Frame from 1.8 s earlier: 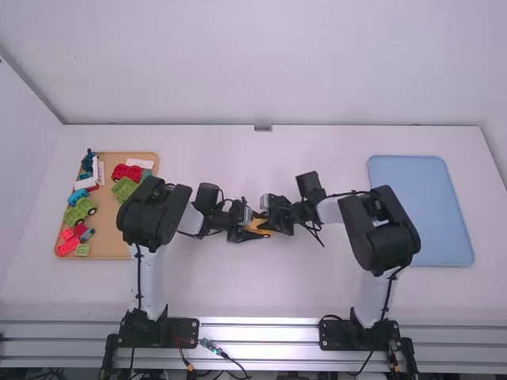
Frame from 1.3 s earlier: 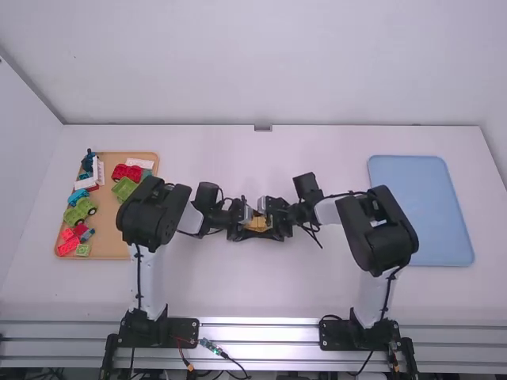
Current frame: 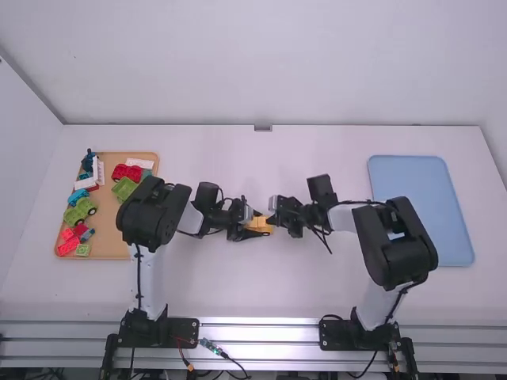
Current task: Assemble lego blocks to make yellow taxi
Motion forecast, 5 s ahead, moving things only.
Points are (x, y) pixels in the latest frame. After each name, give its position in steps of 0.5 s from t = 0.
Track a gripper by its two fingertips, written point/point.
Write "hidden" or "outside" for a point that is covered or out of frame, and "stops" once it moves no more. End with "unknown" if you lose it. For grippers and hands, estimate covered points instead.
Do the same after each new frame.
robot's right gripper: (267, 221)/(267, 221) (267, 220)/(267, 220) (264, 222)/(264, 222) (260, 221)/(260, 221) (260, 224)/(260, 224) (259, 223)/(259, 223) (264, 222)/(264, 222) (275, 199)/(275, 199) (289, 211)/(302, 185) stops

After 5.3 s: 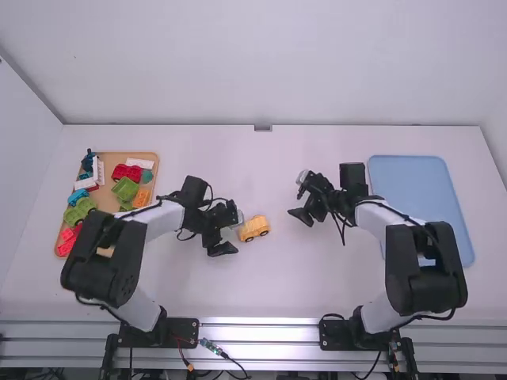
robot's left gripper: (234, 222)/(237, 251) (203, 191)/(220, 217) (140, 188)/(171, 186) (134, 178)/(162, 174) (131, 179)/(159, 180) (135, 190)/(156, 190) (133, 195)/(150, 194) (125, 198)/(144, 197) (134, 199)/(146, 200) stops
robot's right gripper: (289, 210)/(302, 185) (289, 210)/(302, 183) (291, 221)/(299, 192) (290, 218)/(298, 188) (292, 215)/(300, 185) (290, 209)/(301, 180) stops

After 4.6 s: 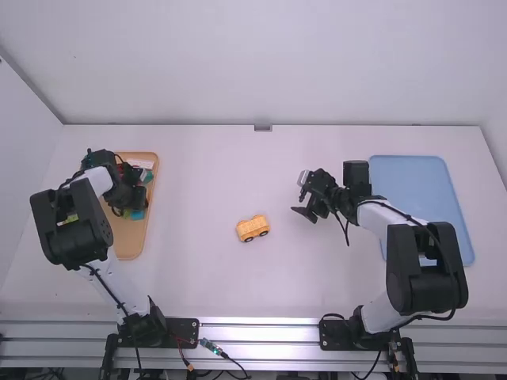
orange lego brick: hidden hidden (164, 174) (232, 178) (259, 190) (264, 188) (268, 188) (268, 188) (268, 188) (267, 189) (269, 185)
robot's left gripper: (138, 204)/(146, 204) (137, 200)/(145, 200) (150, 174)/(159, 175) (244, 184)/(248, 192) (260, 188)/(262, 198) (263, 184)/(265, 194) (270, 189)/(271, 199) (269, 188)/(270, 198) (269, 188)/(270, 197) (269, 188)/(270, 198) (268, 177)/(271, 211)
robot's right gripper: (292, 207)/(304, 179) (291, 205)/(303, 177) (280, 192)/(293, 164) (271, 195)/(275, 161) (266, 199)/(264, 172) (265, 200)/(262, 177) (264, 196)/(263, 180) (265, 198)/(263, 181) (267, 195)/(266, 181) stops

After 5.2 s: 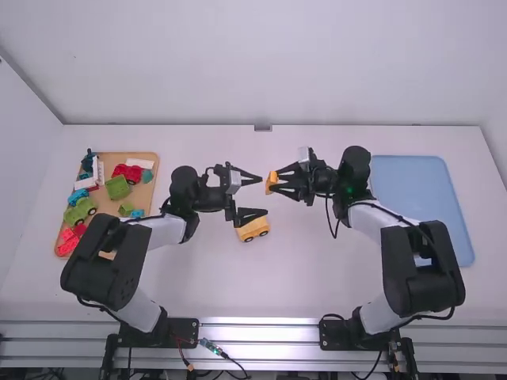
orange lego brick: (272, 182) (287, 188) (298, 213) (299, 225) (295, 222) stops
robot's left gripper: (262, 179)/(267, 210) (239, 170)/(248, 195) (239, 165)/(247, 191) (235, 167)/(244, 194) (234, 167)/(244, 193) (234, 168)/(243, 194) (234, 168)/(243, 193) (231, 167)/(242, 191) (239, 184)/(248, 213) (242, 207)/(252, 235) (248, 214)/(256, 242)
robot's right gripper: (270, 186)/(270, 177) (283, 190)/(287, 185) (297, 216)/(300, 208) (295, 226)/(296, 218) (290, 223)/(291, 215) (290, 227)/(291, 219) (291, 237)/(292, 210) (281, 203)/(284, 173) (287, 195)/(294, 165) (286, 217)/(290, 187) (296, 227)/(296, 196)

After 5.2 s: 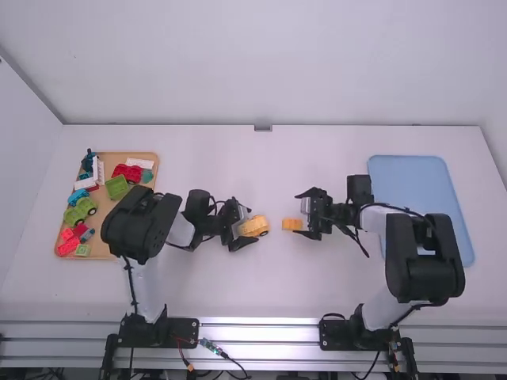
robot's right gripper: (294, 230)/(295, 198) (292, 228)/(296, 197) (292, 229)/(297, 198) (293, 230)/(297, 199) (293, 230)/(298, 200) (293, 236)/(296, 205) (289, 238)/(292, 212) (290, 229)/(292, 210) (290, 230)/(291, 213) (290, 228)/(291, 219) (291, 228)/(292, 220)

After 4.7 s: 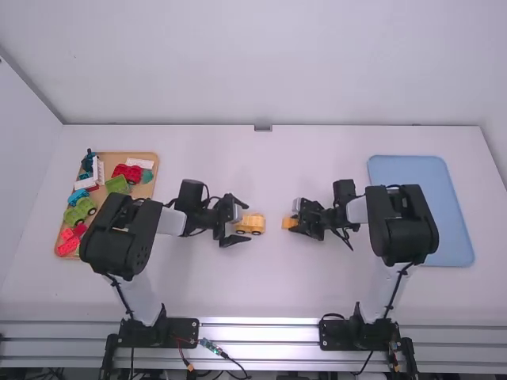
orange lego brick: (292, 223) (286, 220) (280, 218) (267, 215) (269, 210) (267, 206) (266, 206) (265, 210) (265, 214) (265, 217) (265, 220)
robot's left gripper: (249, 207)/(250, 237) (246, 208)/(248, 238) (246, 206)/(248, 234) (248, 208)/(248, 235) (249, 206)/(249, 233) (249, 206)/(249, 233) (251, 206)/(251, 231) (251, 210)/(250, 234) (255, 214)/(254, 234) (260, 215)/(260, 232) (260, 219)/(260, 236)
robot's right gripper: (290, 228)/(291, 219) (288, 226)/(288, 218) (278, 222)/(278, 214) (267, 221)/(266, 212) (269, 215)/(268, 206) (262, 204)/(262, 195) (268, 211)/(270, 202) (264, 217)/(266, 208) (264, 218)/(265, 209) (265, 221)/(266, 212) (264, 225)/(265, 216)

